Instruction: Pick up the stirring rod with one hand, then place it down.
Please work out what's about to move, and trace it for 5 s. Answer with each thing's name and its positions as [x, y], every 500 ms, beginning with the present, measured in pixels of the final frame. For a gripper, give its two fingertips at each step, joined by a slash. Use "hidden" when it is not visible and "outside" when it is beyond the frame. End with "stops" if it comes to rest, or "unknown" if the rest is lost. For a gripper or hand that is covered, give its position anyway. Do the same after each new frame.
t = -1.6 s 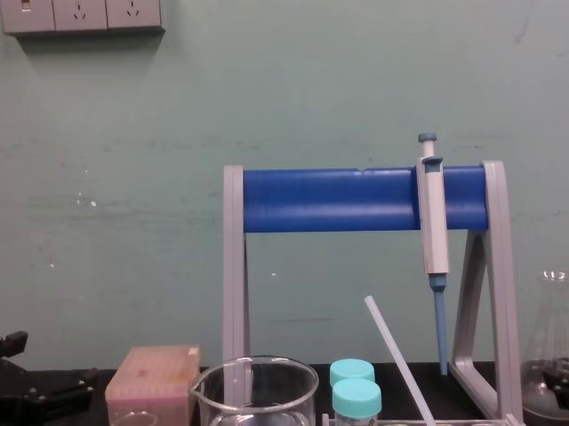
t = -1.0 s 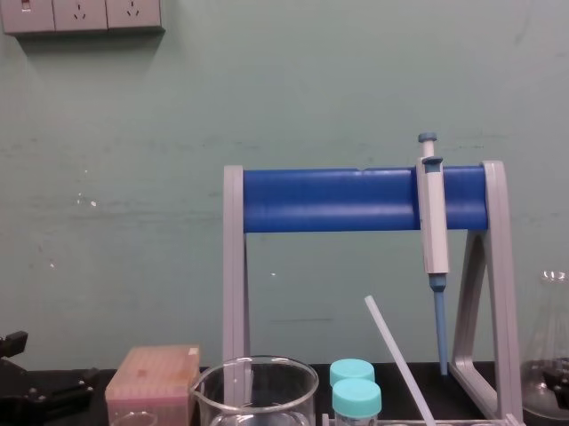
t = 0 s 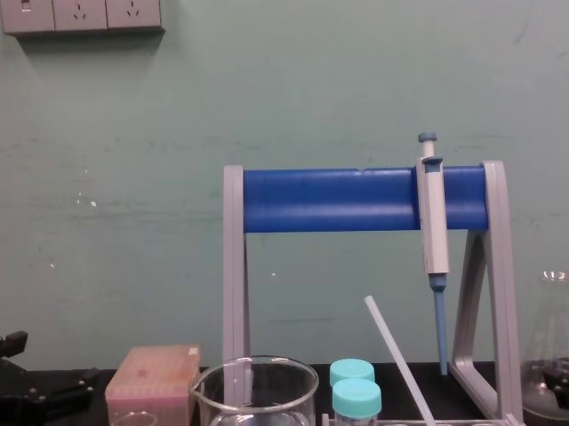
white stirring rod: [425, 410] [425, 410] [425, 410] [425, 410] [425, 410] [425, 410] [425, 410] [425, 410] [427, 402] [432, 360] [452, 282]
right black gripper: [560, 397]/[546, 377] [514, 369]/[535, 347] [460, 345]/[509, 321] [375, 336]/[424, 315] [339, 339]/[390, 320] [335, 351]/[386, 330] [339, 348]/[382, 331] [351, 343]/[371, 334] [362, 330]/[370, 326] [375, 279]/[383, 274] [404, 195]/[412, 191]

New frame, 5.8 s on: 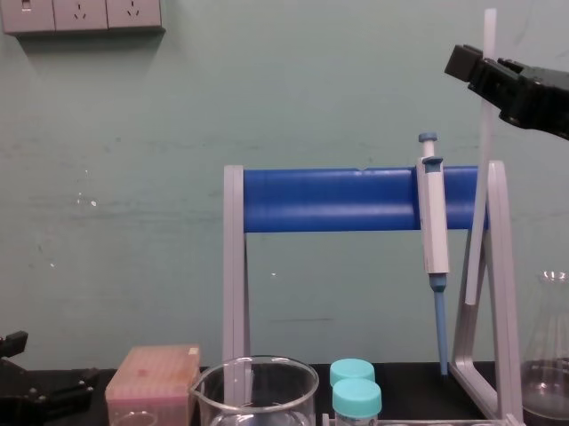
white stirring rod: [483, 158] [479, 166] [480, 173] [482, 177] [480, 180] [477, 185] [469, 266] [455, 318] [440, 363] [428, 400] [423, 407]
right black gripper: [451, 62]/[460, 58] [445, 73]/[454, 68] [446, 81]/[455, 76] [448, 85]/[457, 80] [445, 90]/[454, 84] [443, 95]/[452, 90] [426, 177]/[435, 172] [408, 231]/[417, 227] [390, 278]/[399, 274] [375, 317]/[385, 312] [370, 322]/[385, 314]

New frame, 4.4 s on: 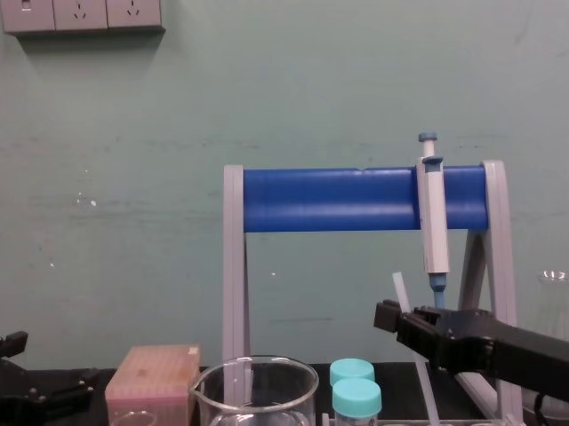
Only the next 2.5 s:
white stirring rod: [429, 398] [424, 406] [420, 412] stops
right black gripper: [376, 316]/[385, 311] [371, 321]/[385, 313] [365, 325]/[386, 314] [374, 334]/[406, 317] [465, 367]/[476, 347] [556, 400]/[546, 377]

